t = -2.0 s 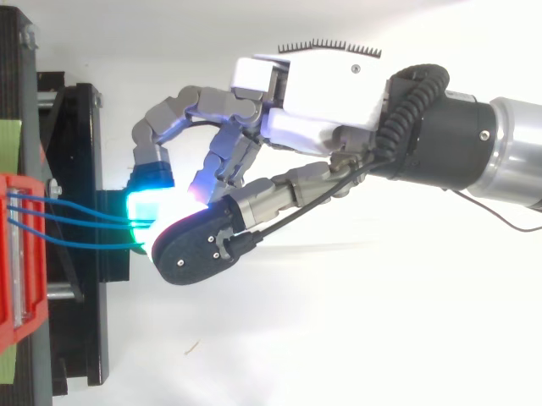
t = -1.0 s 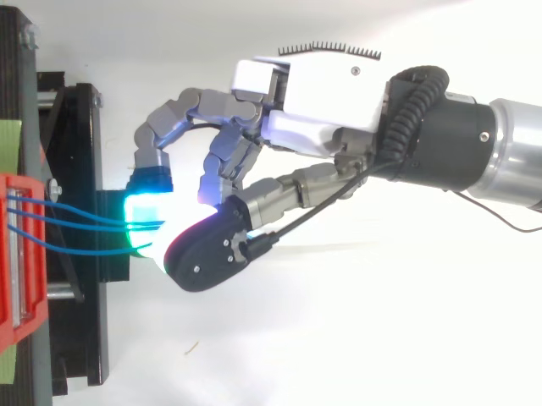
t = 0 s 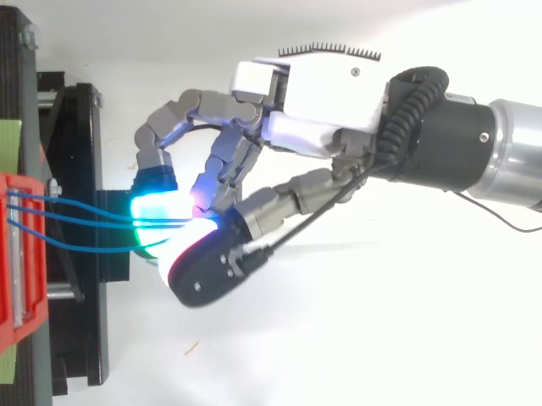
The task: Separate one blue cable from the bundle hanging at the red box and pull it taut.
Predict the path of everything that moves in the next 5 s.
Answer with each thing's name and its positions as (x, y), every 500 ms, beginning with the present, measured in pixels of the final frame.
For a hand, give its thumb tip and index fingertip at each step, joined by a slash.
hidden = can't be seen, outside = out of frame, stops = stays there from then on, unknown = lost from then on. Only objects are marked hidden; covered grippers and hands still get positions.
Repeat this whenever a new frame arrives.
blue cable: (130, 219) (130, 220) (129, 221) (129, 222) (131, 223) (131, 222) (129, 222) (129, 222) (129, 226) (130, 229) (130, 230)
blue cable: (147, 226) (145, 228) (143, 230) (145, 235) (151, 239) (152, 235) (147, 235) (144, 238) (146, 242) (148, 247) (151, 248)
blue cable: (147, 246) (145, 248) (143, 249) (145, 250) (150, 252) (152, 249) (147, 250) (144, 251) (146, 255) (148, 259) (150, 261)
robot hand: (170, 288)/(160, 255) (164, 275)/(160, 255) (157, 261)/(160, 255) (160, 265)/(160, 256) (171, 284)/(160, 256) (193, 310)/(161, 256) (163, 260)/(154, 257) (155, 258)/(160, 257) (161, 267)/(161, 259) (166, 277)/(161, 260) (168, 282)/(162, 261)

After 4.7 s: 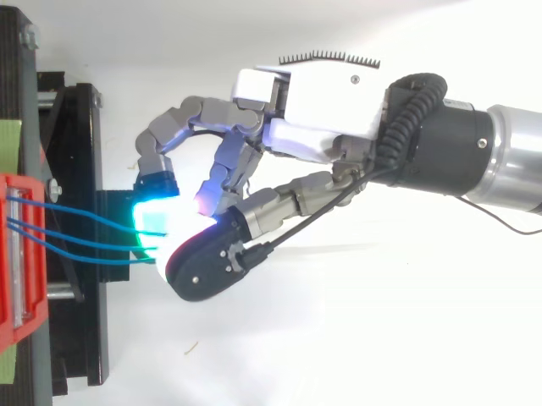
blue cable: (130, 230) (130, 231) (131, 233) (134, 234) (139, 236) (137, 236) (135, 236) (135, 238) (134, 238) (137, 242) (138, 242)
blue cable: (149, 249) (152, 248) (154, 250) (157, 255) (161, 263) (159, 257) (157, 253) (156, 253) (154, 255) (158, 266) (158, 268)
blue cable: (149, 261) (150, 262) (152, 264) (155, 266) (159, 269) (157, 267) (155, 265) (154, 266) (152, 267) (156, 271) (157, 273)
robot hand: (169, 281)/(162, 261) (166, 282)/(161, 261) (167, 285)/(161, 261) (174, 294)/(161, 261) (186, 310)/(161, 261) (180, 302)/(157, 261) (176, 298)/(153, 261) (179, 302)/(153, 264) (171, 296)/(154, 265) (174, 306)/(155, 267) (176, 309)/(155, 268)

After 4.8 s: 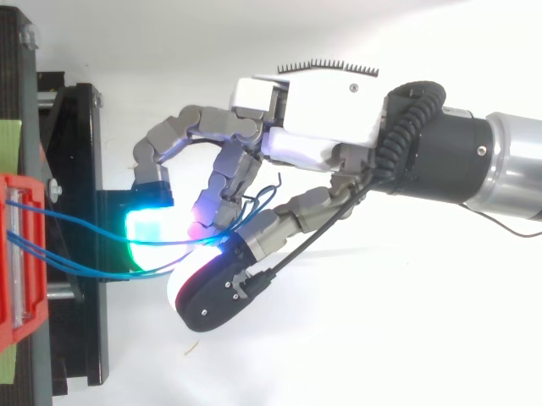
blue cable: (140, 243) (136, 241) (136, 242) (139, 245) (138, 246) (137, 230) (136, 214) (135, 200) (135, 196) (132, 188) (132, 164)
blue cable: (159, 269) (157, 266) (155, 267) (160, 274) (158, 279) (159, 280) (161, 281) (160, 278) (152, 258) (159, 250) (156, 226)
blue cable: (158, 274) (155, 271) (153, 271) (158, 279) (157, 284) (158, 285) (160, 286) (159, 283) (152, 268) (159, 271) (158, 245)
robot hand: (178, 312)/(156, 268) (173, 304)/(155, 267) (168, 302)/(156, 268) (173, 312)/(159, 273) (172, 315)/(156, 277) (173, 316)/(156, 276) (174, 316)/(156, 275) (172, 310)/(156, 272) (167, 285)/(152, 261) (178, 286)/(155, 250) (181, 252)/(157, 221)

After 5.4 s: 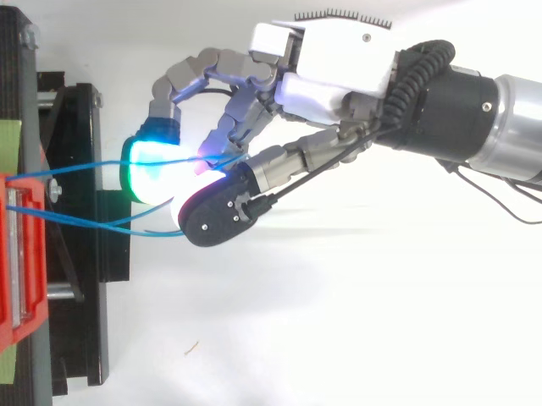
blue cable: (130, 162) (131, 173) (137, 176) (141, 179) (147, 177) (143, 158) (142, 161) (144, 166) (144, 181) (143, 196) (142, 204)
blue cable: (144, 213) (144, 222) (155, 231) (162, 240) (150, 255) (151, 242) (155, 235) (154, 237) (157, 246) (160, 248) (152, 265)
blue cable: (152, 235) (154, 238) (160, 243) (165, 249) (154, 261) (156, 249) (159, 243) (158, 245) (160, 255) (162, 259) (154, 270)
robot hand: (180, 226)/(152, 203) (175, 205)/(157, 209) (185, 221)/(165, 212) (198, 233)/(178, 213) (214, 240)/(196, 210) (211, 192)/(194, 190) (206, 176)/(194, 183) (204, 183)/(191, 193) (201, 204)/(193, 211) (197, 228)/(187, 226) (196, 239)/(185, 237)

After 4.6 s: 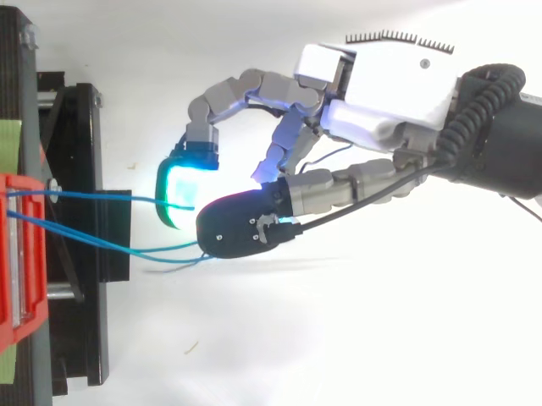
blue cable: (142, 199) (142, 206) (142, 212) (144, 223) (145, 234) (146, 240) stops
blue cable: (161, 249) (150, 269) (144, 273) (135, 287) (126, 301) (120, 310) stops
blue cable: (163, 260) (152, 273) (146, 275) (135, 292) (123, 310) (117, 321) stops
robot hand: (196, 233)/(185, 229) (196, 240)/(185, 239) (194, 249)/(181, 244) (220, 254)/(207, 248) (246, 258)/(232, 252) (261, 262)/(247, 255) stops

